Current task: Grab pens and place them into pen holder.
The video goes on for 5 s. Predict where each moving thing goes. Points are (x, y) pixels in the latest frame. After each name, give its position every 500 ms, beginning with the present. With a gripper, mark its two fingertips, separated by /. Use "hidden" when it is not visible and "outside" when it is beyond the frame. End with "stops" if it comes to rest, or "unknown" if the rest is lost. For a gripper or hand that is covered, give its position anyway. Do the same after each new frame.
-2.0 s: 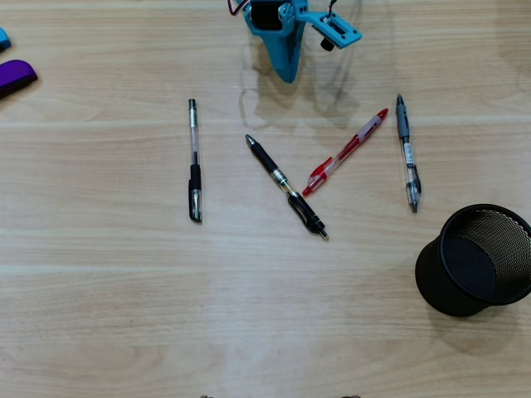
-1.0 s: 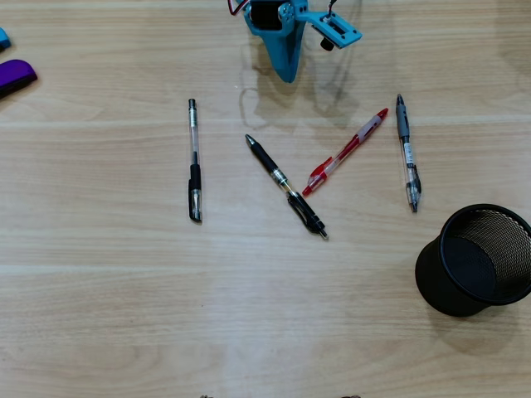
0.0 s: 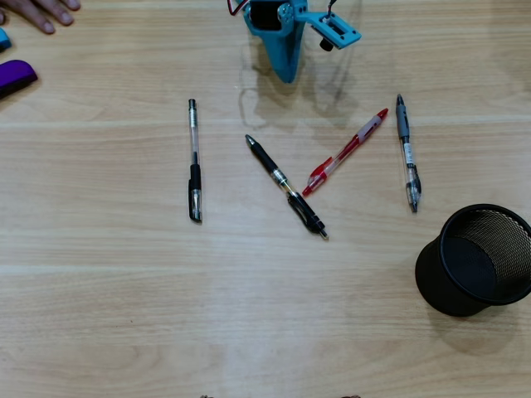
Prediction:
clear pen with black cap: (194, 161) (194, 161) (194, 161) hidden (476, 141) (517, 201) (519, 243) (500, 268) (491, 277) stops
red pen: (345, 152) (345, 152) (345, 152) (345, 152) (345, 152) (345, 152) (345, 152) (345, 152) (345, 152) (350, 147) (373, 124)
gripper: (288, 88)/(287, 88) (259, 106)/(237, 123) (217, 166)/(186, 178) (212, 159)/(208, 160) (331, 141)/(324, 142) outside outside outside/(524, 272) (291, 141)/(285, 152) (288, 166)/(279, 183) (290, 187)/(287, 191)

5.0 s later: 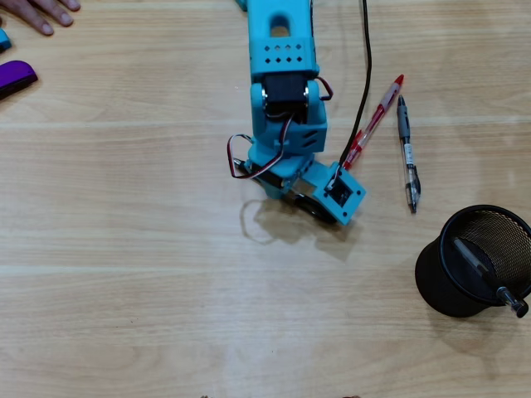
black retractable pen: (288, 192) (414, 212) (512, 233) (496, 264) stops
red pen: (373, 124) (373, 124) (373, 124) (373, 124) (373, 124) (373, 124) (376, 125) hidden (365, 110) stops
gripper: (290, 187)/(287, 191) (480, 203)/(472, 206) (517, 238)/(511, 241) outside/(523, 258) (389, 166)/(373, 176) (364, 113)/(344, 116) (386, 140)/(367, 144) (371, 141)/(371, 141) (471, 188)/(470, 188) (362, 95)/(337, 105) (373, 101)/(351, 109)

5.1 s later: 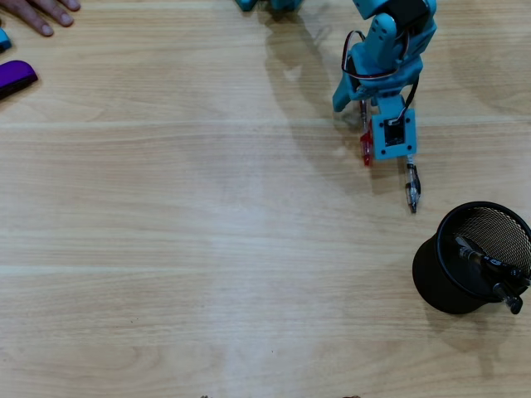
black retractable pen: (495, 265) (495, 265) (495, 265) (495, 265) (492, 266) (472, 277) stops
red pen: (365, 110) (356, 110) (413, 145) (508, 211) (505, 239) (496, 270) stops
grey-grip pen: (408, 153) (408, 153) (408, 153) (408, 153) (408, 153) (408, 153) (408, 153) (405, 155) (406, 154) (407, 147) (506, 187)
gripper: (374, 102)/(352, 110) (365, 94)/(350, 99) (469, 159)/(463, 162) outside outside/(522, 240) (508, 175)/(500, 182) (425, 111)/(417, 116) (436, 131)/(424, 143) (416, 141)/(400, 152) (406, 141)/(402, 143) (511, 187)/(504, 190)

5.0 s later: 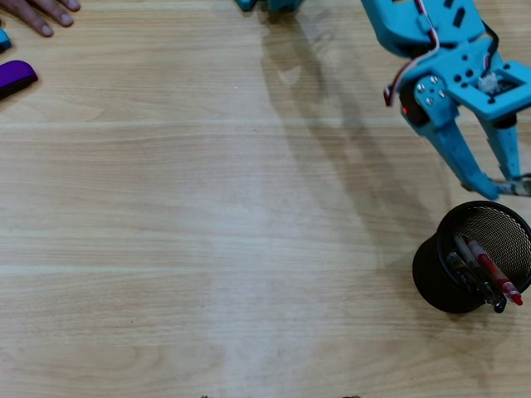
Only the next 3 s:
grey-grip pen: (506, 187) (510, 241) (493, 253) stops
gripper: (511, 187)/(504, 190) outside/(529, 237) (520, 229)/(510, 235) (306, 76)/(303, 83) (281, 73)/(281, 78) stops

